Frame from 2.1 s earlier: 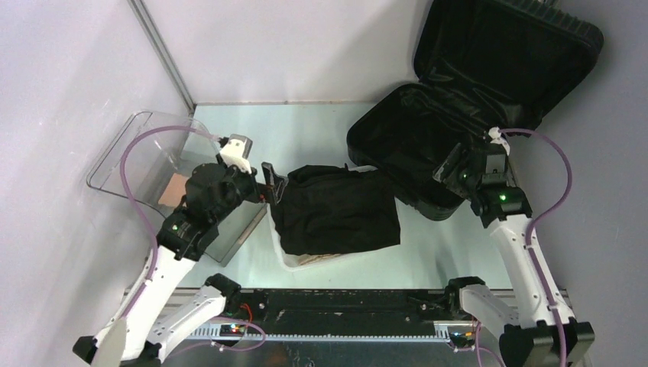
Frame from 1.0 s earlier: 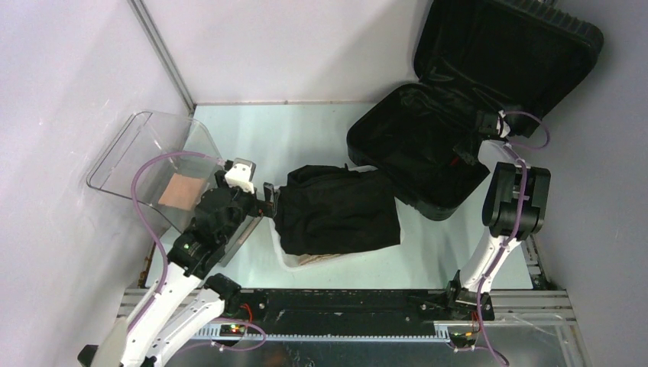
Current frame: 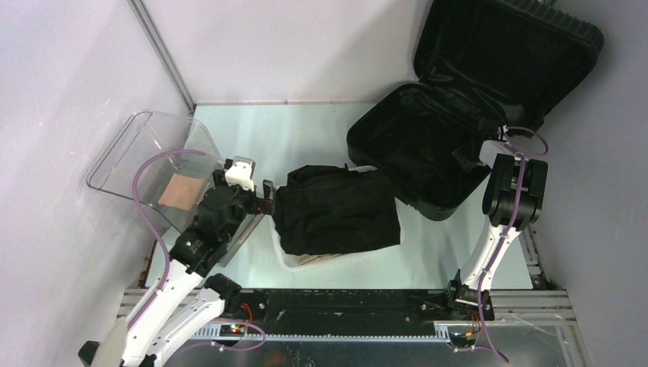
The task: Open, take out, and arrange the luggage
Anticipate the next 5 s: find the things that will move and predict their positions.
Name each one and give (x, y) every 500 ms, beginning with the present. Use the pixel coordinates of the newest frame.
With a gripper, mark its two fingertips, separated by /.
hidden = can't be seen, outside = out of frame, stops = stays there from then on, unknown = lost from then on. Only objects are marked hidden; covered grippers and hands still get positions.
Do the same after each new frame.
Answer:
red lip gloss tube: (454, 163) (454, 163) (452, 153) (426, 146) (362, 173) (335, 186) (330, 190) hidden hidden hidden (244, 228)
left gripper: (267, 180)/(277, 194) (269, 181)/(278, 194) (268, 174)/(281, 188) (278, 160)/(294, 175) (309, 155)/(317, 163) (327, 158)/(332, 163) (330, 165)/(333, 169) (289, 176)/(292, 179) (247, 193)/(251, 196) (247, 209)/(251, 211) (244, 214)/(252, 217)
right gripper: (453, 154)/(463, 167) (453, 154)/(460, 163) (453, 147)/(457, 149) (427, 147)/(430, 140) (361, 172)/(363, 167) (333, 183)/(335, 179) (332, 188)/(339, 180) (350, 196)/(360, 188) (371, 203)/(380, 199) (381, 204)/(388, 199) (387, 203)/(394, 198)

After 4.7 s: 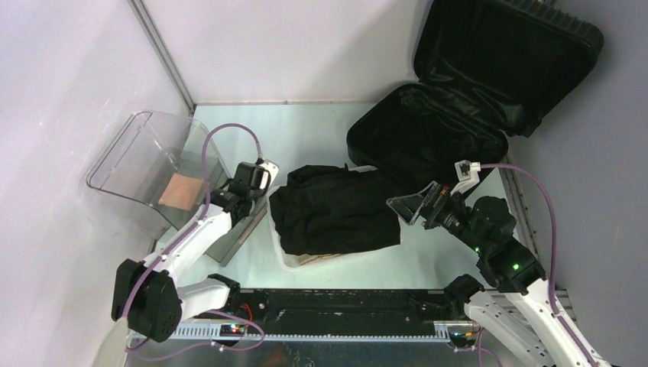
clear acrylic drawer: (227, 221) (227, 221) (225, 221) (224, 220) (222, 219) (216, 217) (210, 213) (206, 211) (205, 210) stops
left gripper: (246, 214)/(250, 216) (243, 214)/(253, 218) (237, 225)/(244, 229) (233, 230)/(239, 235) (232, 231)/(237, 236) (229, 228)/(234, 232) (226, 222)/(231, 226) (225, 218)/(230, 222) (224, 214)/(229, 218) (223, 210)/(228, 213) (225, 204)/(230, 206)
right gripper: (387, 203)/(394, 198) (388, 203)/(395, 198) (388, 205)/(395, 199) (387, 207)/(394, 200) (386, 207)/(393, 200) (388, 204)/(395, 198) (393, 200)/(400, 196) (397, 198)/(404, 194) (400, 197)/(407, 193) stops

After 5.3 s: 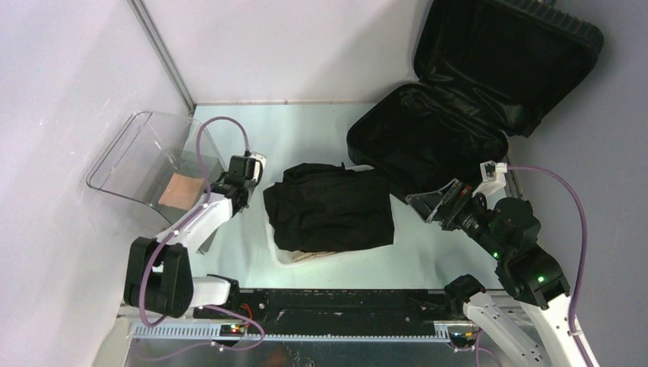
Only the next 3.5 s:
left gripper: (228, 200)/(233, 202) (234, 202)/(239, 204) (238, 206)/(243, 208) (239, 204)/(244, 206) (232, 188)/(240, 190) (237, 148)/(258, 149) (226, 147)/(254, 157) (213, 150)/(250, 159)
right gripper: (406, 200)/(413, 196) (406, 200)/(413, 196) (408, 200)/(415, 196) (410, 200)/(417, 196) (409, 202)/(416, 197) (410, 193)/(428, 181) (421, 173)/(451, 155) (437, 170)/(484, 162)

